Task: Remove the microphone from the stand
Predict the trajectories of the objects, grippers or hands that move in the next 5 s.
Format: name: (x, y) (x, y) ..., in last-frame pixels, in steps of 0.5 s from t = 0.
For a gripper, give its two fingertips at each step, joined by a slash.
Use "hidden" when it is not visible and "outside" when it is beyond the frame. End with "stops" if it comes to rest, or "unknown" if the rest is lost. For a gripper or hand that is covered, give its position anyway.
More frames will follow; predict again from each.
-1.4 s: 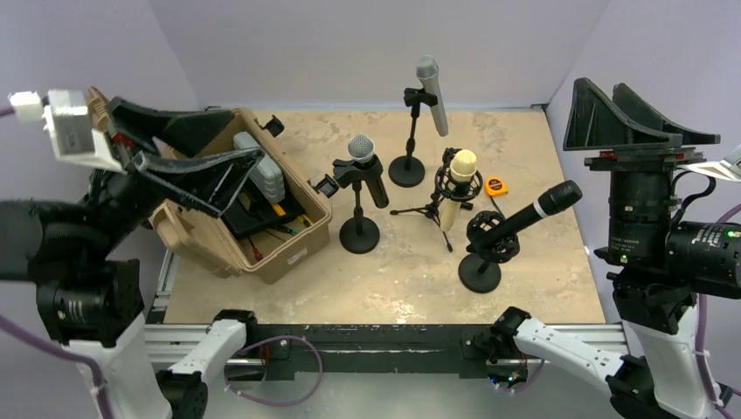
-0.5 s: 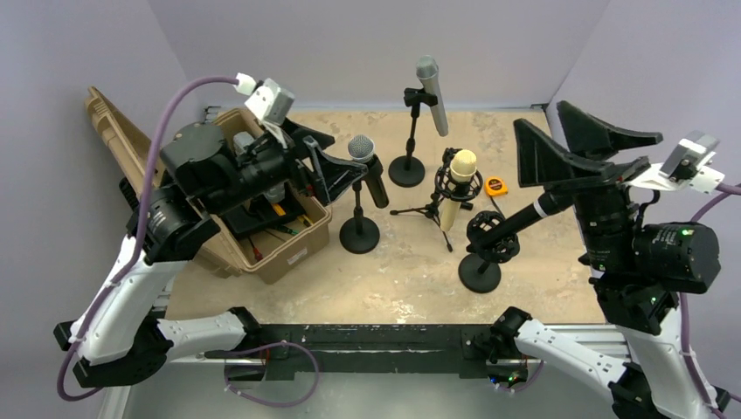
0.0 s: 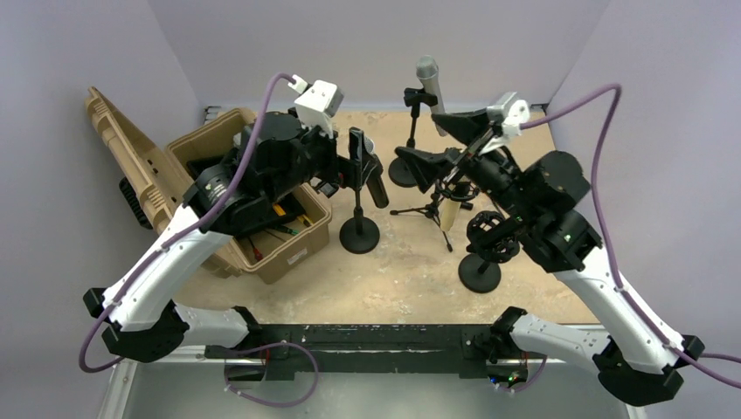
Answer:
black microphone with silver mesh head: (369, 171) (370, 180) (372, 189) (373, 198) (362, 213) (360, 200) (362, 197) (364, 203) stops
black round-base stand with ring clip: (357, 211) (359, 216) (361, 222) (363, 228) (343, 243) (348, 238) (352, 237) stops
robot's left gripper: (337, 143)/(376, 159) (349, 148)/(377, 158) (355, 148)/(375, 156) (353, 171)/(369, 186) (349, 187)/(361, 205) (339, 172)/(358, 182) (332, 164)/(368, 176) (297, 170)/(332, 197) (289, 192)/(324, 218) (291, 191)/(327, 214) (315, 192)/(345, 218)
robot's right gripper: (398, 146)/(432, 113) (395, 161)/(427, 127) (406, 161)/(440, 131) (381, 173)/(412, 141) (368, 193)/(392, 153) (374, 182)/(403, 147) (375, 175)/(407, 145) (355, 199)/(382, 164) (342, 191)/(374, 162) (336, 193)/(364, 170) (342, 190)/(358, 175)

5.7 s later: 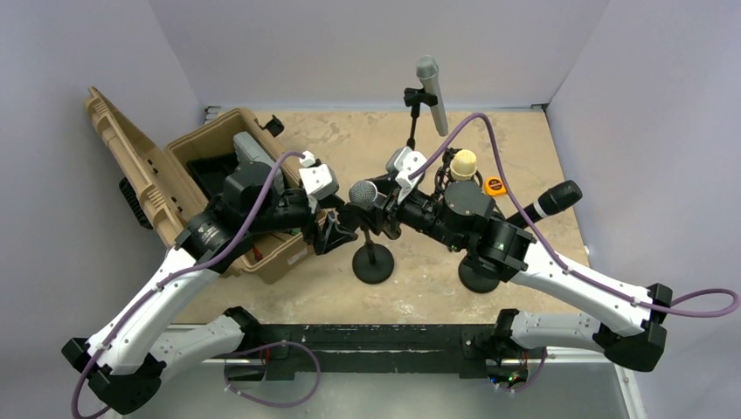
black microphone with silver mesh head: (375, 209) (375, 209) (377, 203) (378, 201) (379, 200) (380, 197) (382, 194) (382, 194) (379, 195) (379, 194) (390, 178)
robot's left gripper: (345, 204)/(357, 235) (349, 203)/(362, 235) (358, 212)/(362, 223) (358, 209)/(364, 225) (357, 208)/(363, 226) (352, 203)/(362, 225) (343, 194)/(358, 222) (357, 200)/(365, 233) (363, 203)/(369, 232) (366, 204)/(370, 226) (365, 212)/(369, 225)
robot's right gripper: (349, 200)/(363, 182) (349, 200)/(362, 181) (352, 196)/(365, 178) (354, 193)/(367, 174) (355, 190)/(369, 171) (358, 189)/(371, 169) (359, 184)/(373, 164) (357, 184)/(372, 164) (355, 188)/(368, 168) (352, 189)/(366, 168) (354, 183)/(368, 162)

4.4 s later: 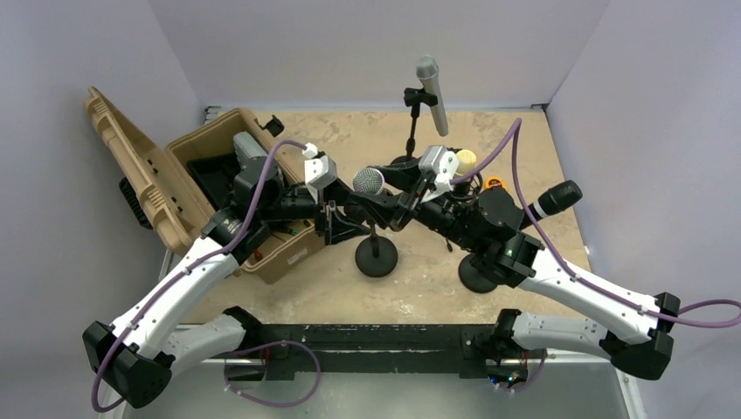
black microphone with silver mesh head: (377, 197) (388, 181) (398, 166) (397, 156) (389, 150) (380, 147) (372, 144) (360, 127) (342, 110) (316, 109) (307, 105)
black round-base stand with ring clip: (373, 237) (366, 237) (359, 237) (353, 240) (347, 245) stops
robot's left gripper: (365, 203)/(370, 229) (367, 212)/(369, 225) (363, 202)/(367, 218) (359, 202)/(365, 220) (350, 208)/(357, 227) (340, 193)/(357, 226) (351, 154)/(368, 178) (375, 164)/(381, 174) (351, 139)/(364, 141) (326, 134)/(337, 130) (326, 130)/(336, 124)
robot's right gripper: (352, 188)/(366, 168) (354, 183)/(367, 162) (370, 163)/(385, 142) (472, 113)/(489, 92) (392, 112)/(412, 97) (362, 120)/(382, 107) (356, 117)/(374, 106) (363, 111)/(381, 101) (415, 108)/(445, 95) (346, 141)/(375, 123) (321, 156)/(341, 141)

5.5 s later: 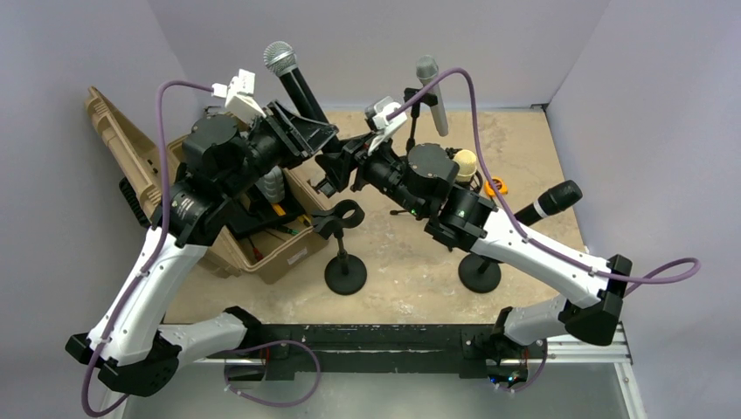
black microphone with silver mesh head: (304, 102) (389, 68) (474, 35) (562, 3) (634, 2) (611, 51) (574, 86) (537, 136) (519, 153) (513, 156) (513, 156)
robot's left gripper: (325, 132)/(334, 127) (327, 132)/(336, 128) (283, 136)/(314, 137) (282, 151)/(318, 166) (270, 168)/(306, 189) (272, 173)/(308, 197) stops
robot's right gripper: (317, 156)/(335, 143) (320, 157)/(332, 148) (391, 100)/(406, 97) (542, 20)/(560, 24) (614, 27)/(632, 30) (587, 90)/(602, 91) (562, 114)/(574, 115) (529, 166)/(538, 168) (513, 176)/(522, 178) (512, 175)/(527, 178) (542, 145)/(562, 151)

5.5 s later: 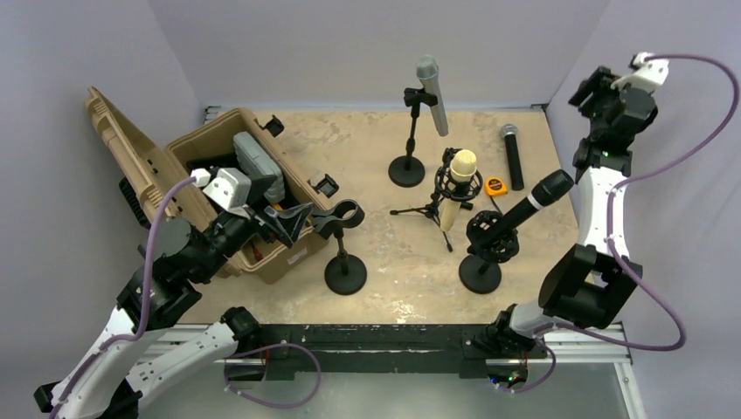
robot's left gripper: (279, 175)/(315, 201) (302, 178)/(334, 208) (311, 189)/(339, 221) (301, 186)/(326, 206) (329, 196)/(339, 205) (343, 202)/(345, 205) (351, 201)/(353, 203) (347, 204)/(350, 206) (344, 228)/(346, 230) (322, 212)/(347, 230) (366, 195)/(384, 216)
robot's right gripper: (583, 81)/(608, 91) (517, 7)/(552, 1) (364, 140)/(384, 115) (358, 151)/(380, 125) (380, 150)/(404, 124) (380, 154)/(404, 127) (378, 157)/(401, 130) (376, 159)/(400, 133) (373, 158)/(396, 132) (378, 152)/(403, 128) (423, 141)/(453, 119)

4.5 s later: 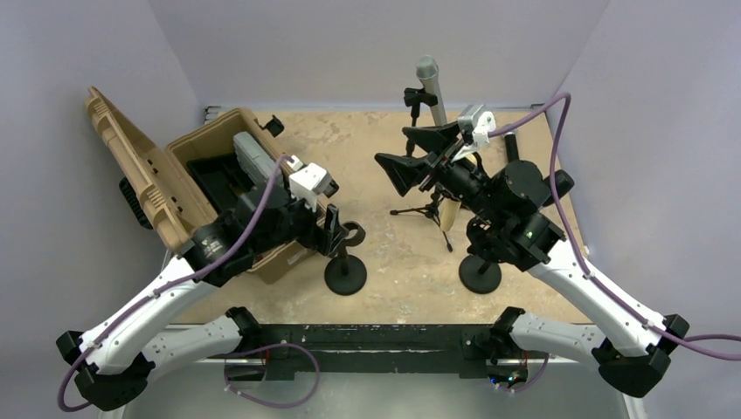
black microphone with white band: (522, 211) (522, 211) (522, 211) (522, 211) (522, 211) (522, 211) (523, 212) (523, 211) (528, 200) (530, 183) (504, 169)
robot's left gripper: (322, 213)/(347, 231) (365, 195)/(383, 216) (413, 201)/(432, 221) (452, 228)/(470, 255) (439, 221)/(459, 248) (464, 212)/(483, 243) (507, 197)/(529, 228) (508, 206)/(525, 226) (525, 200)/(535, 213) (541, 182)/(549, 196) (501, 191)/(506, 204)
robot's right gripper: (377, 153)/(403, 128) (422, 141)/(452, 119) (459, 135)/(493, 119) (527, 124)/(554, 132) (538, 149)/(563, 170) (571, 160)/(591, 183) (619, 162)/(630, 179) (626, 172)/(634, 184) (623, 173)/(631, 183) (599, 187)/(614, 180) (514, 157)/(536, 142)

